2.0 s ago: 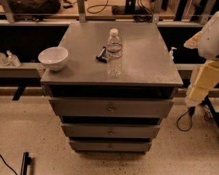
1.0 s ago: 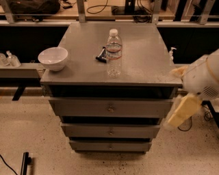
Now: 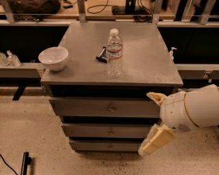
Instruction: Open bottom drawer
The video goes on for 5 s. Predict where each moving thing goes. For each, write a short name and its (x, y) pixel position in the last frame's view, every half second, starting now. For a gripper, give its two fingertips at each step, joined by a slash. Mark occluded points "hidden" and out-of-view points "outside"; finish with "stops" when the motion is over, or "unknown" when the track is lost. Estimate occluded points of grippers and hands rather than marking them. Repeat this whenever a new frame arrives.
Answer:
white robot gripper with yellow fingers: (147, 94)/(140, 153) (147, 102)/(139, 159) (148, 126)/(137, 174) (151, 135)/(143, 174) (145, 131)/(138, 174) (139, 129)/(134, 173) (135, 135)/(132, 174) (133, 135)/(133, 174) (133, 138)/(134, 174) (135, 144)/(137, 174) (135, 146)/(137, 174)

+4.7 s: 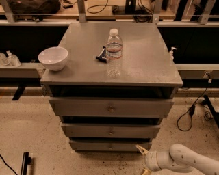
white robot gripper with yellow fingers: (136, 146)/(138, 174) (134, 146)/(137, 174) (133, 145)/(136, 174) (131, 143)/(134, 174) (129, 142)/(132, 174) (131, 139)/(132, 167) (131, 138)/(131, 165) stops

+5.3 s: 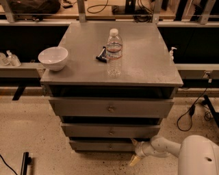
gray drawer with round knob: (111, 145) (111, 145) (111, 146) (111, 147) (111, 149) (111, 149) (111, 149) (111, 149) (111, 149) (111, 150) (111, 151)
white robot gripper with yellow fingers: (131, 138)/(130, 166) (130, 139)/(128, 161) (130, 140)/(127, 157) (129, 144)/(127, 159) (128, 148)/(127, 162) (128, 144)/(128, 165) (129, 139)/(129, 169) (127, 144)/(126, 167) (125, 148)/(126, 165) (125, 151)/(126, 161) (126, 156)/(127, 162)

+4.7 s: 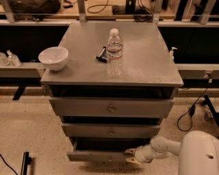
gray drawer with round knob: (111, 150) (111, 151) (111, 151) (111, 151) (111, 151) (111, 151) (111, 151) (111, 152) (111, 153) (111, 154) (111, 155)
white robot gripper with yellow fingers: (125, 152)/(126, 160) (126, 158)/(127, 163) (126, 154)/(129, 169) (125, 147)/(131, 174) (124, 143)/(129, 174) (123, 150)/(125, 170) (123, 153)/(125, 170) (124, 154)/(126, 171) (123, 157)/(126, 171) (123, 160)/(126, 172) (123, 160)/(130, 173)

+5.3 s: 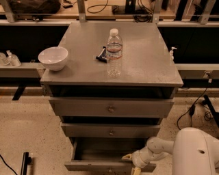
white robot gripper with yellow fingers: (122, 158)/(134, 174) (123, 152)/(134, 174) (122, 151)/(133, 174) (122, 150)/(128, 173) (122, 151)/(125, 169) (122, 153)/(124, 163) (122, 156)/(123, 158) (122, 154)/(122, 156) (122, 153)/(123, 155) (123, 154)/(123, 156) (122, 156)/(123, 157)

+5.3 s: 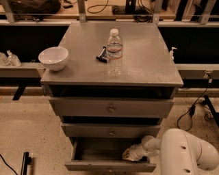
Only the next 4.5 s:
gray drawer with round knob: (111, 155) (111, 155) (111, 156) (111, 156) (111, 157) (111, 157) (111, 158) (111, 159) stops
white robot gripper with yellow fingers: (122, 157)/(123, 159) (120, 158)/(121, 160) (117, 161)/(118, 162) (117, 162)/(118, 163) (117, 163)/(118, 164) (117, 164)/(118, 165) (117, 165)/(118, 166) (117, 167)/(118, 168) (117, 168)/(119, 170) (118, 169)/(119, 171)

